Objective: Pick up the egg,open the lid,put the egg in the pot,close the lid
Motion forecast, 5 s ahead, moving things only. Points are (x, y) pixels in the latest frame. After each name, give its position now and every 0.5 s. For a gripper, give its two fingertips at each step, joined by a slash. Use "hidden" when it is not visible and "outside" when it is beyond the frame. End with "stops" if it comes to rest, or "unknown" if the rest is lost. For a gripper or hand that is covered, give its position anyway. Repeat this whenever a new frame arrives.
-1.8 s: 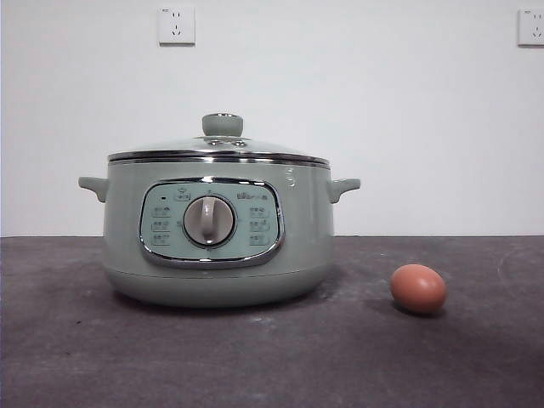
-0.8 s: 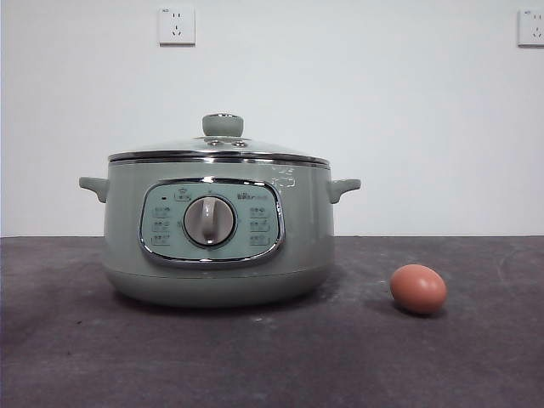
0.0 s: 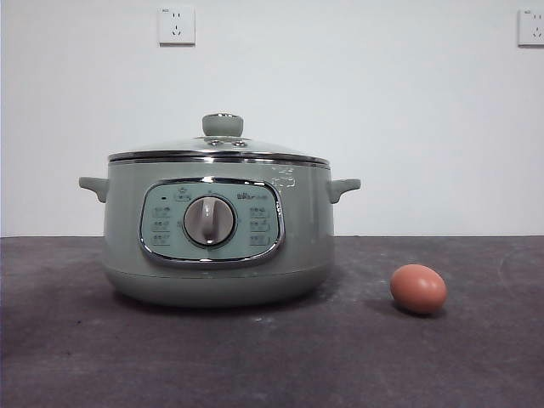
brown egg: (418, 289) (418, 289) (418, 289) (418, 289) (418, 289) (420, 289) (424, 240) (468, 114) (505, 12) stops
left gripper: outside outside outside outside outside outside outside outside (184, 114)/(242, 93) (197, 136)/(254, 124) (203, 133)/(246, 126)
right gripper: outside outside outside (426, 155)/(503, 187) (387, 265)/(465, 271) (395, 296)/(447, 292) (401, 249)/(448, 243) (442, 118)/(492, 125) (476, 12)/(530, 31) stops

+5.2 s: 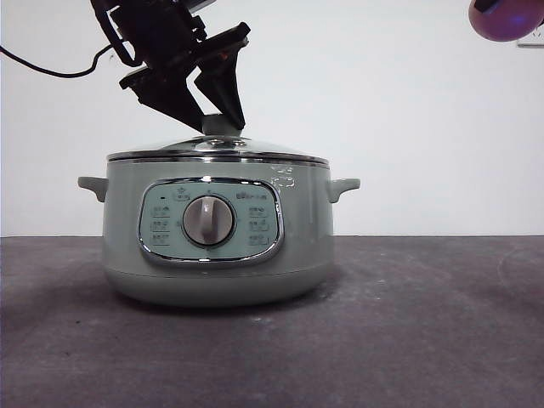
brown egg: (507, 9) (502, 6) (437, 18) (300, 57) (230, 151) hidden hidden hidden hidden hidden hidden
glass pot lid with knob: (219, 146) (215, 114) (144, 25) hidden hidden hidden hidden hidden hidden (199, 94) (218, 142)
left gripper: (205, 132)/(241, 128) (198, 91)/(237, 87) outside outside outside outside outside outside outside (189, 65)/(228, 66) (207, 125)/(243, 123)
right gripper: (479, 9)/(532, 28) (474, 5)/(528, 24) (412, 15)/(459, 34) (279, 53)/(317, 73) (210, 152)/(243, 156) (202, 225)/(236, 227) (199, 232)/(250, 233) (201, 156)/(261, 157) outside outside outside

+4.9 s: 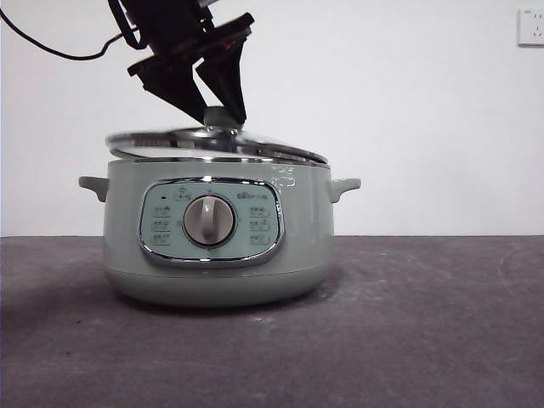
left gripper: (207, 124)/(243, 122) (207, 128)/(244, 127) (200, 129)/(248, 124) (152, 34)/(208, 19) outside outside outside outside outside outside outside

